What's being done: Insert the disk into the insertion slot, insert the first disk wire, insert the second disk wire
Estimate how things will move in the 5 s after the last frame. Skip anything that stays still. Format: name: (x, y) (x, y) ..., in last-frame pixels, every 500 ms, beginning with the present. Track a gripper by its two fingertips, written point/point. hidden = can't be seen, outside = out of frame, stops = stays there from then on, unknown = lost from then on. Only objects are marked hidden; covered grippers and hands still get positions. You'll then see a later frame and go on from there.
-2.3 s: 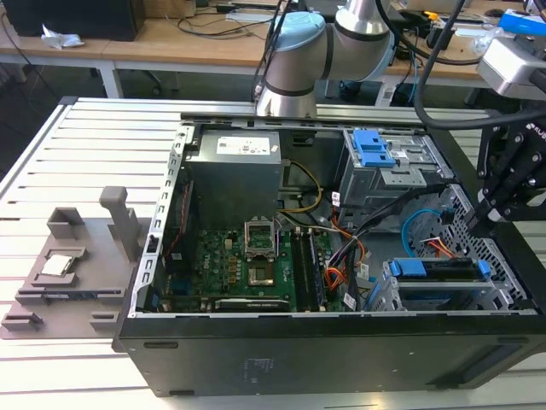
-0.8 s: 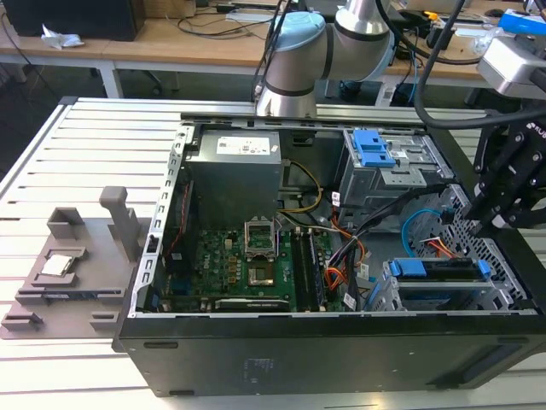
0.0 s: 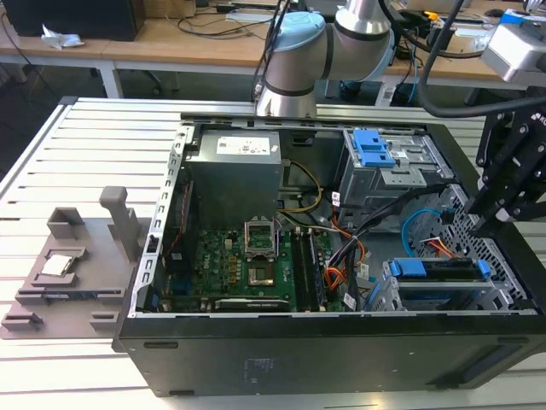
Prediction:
gripper: (475, 212)/(484, 227) (476, 210)/(485, 225) (474, 207)/(483, 222) (470, 200)/(479, 215) (470, 200)/(479, 215) (469, 201)/(481, 216) (464, 200)/(476, 214) (455, 198)/(466, 212) (443, 201)/(454, 214) (440, 208)/(453, 221) (441, 209)/(453, 221)

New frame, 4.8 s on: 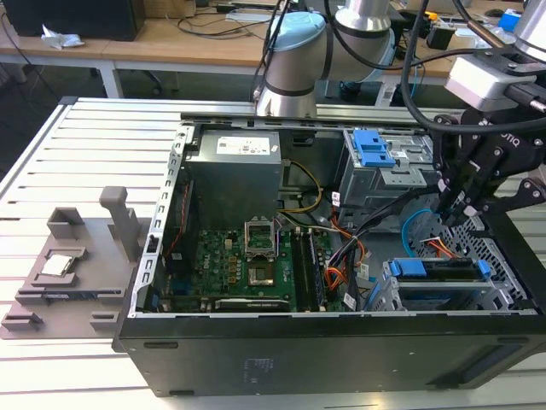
gripper: (440, 209)/(453, 222) (445, 213)/(449, 217) (446, 216)/(450, 220) (454, 231)/(458, 235) (454, 232)/(459, 237) (454, 232)/(458, 236) (453, 231)/(457, 236) stops

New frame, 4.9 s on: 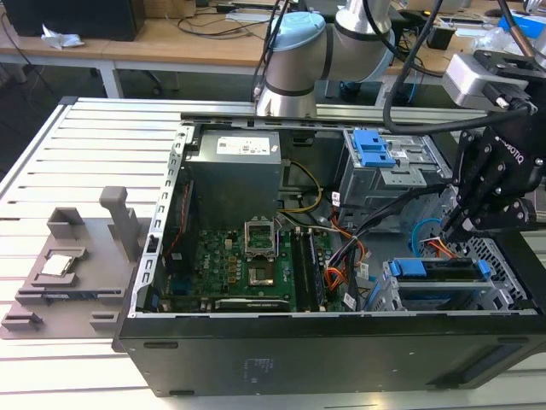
gripper: (452, 230)/(454, 235) (452, 231)/(454, 236) (450, 237)/(452, 242) (448, 240)/(450, 245) (447, 241)/(449, 246) (446, 242)/(448, 247) (444, 245)/(446, 250) (443, 248)/(445, 253) (442, 250)/(444, 254) stops

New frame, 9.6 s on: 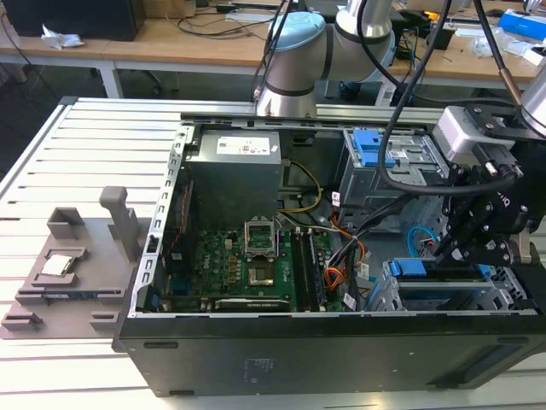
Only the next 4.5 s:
gripper: (442, 254)/(444, 259) (441, 256)/(443, 261) (440, 255)/(444, 263) (443, 249)/(447, 260) (446, 246)/(449, 254) (445, 253)/(445, 253) (444, 255)/(444, 255) (449, 249)/(449, 249) (460, 235)/(460, 235) (469, 222)/(469, 223)

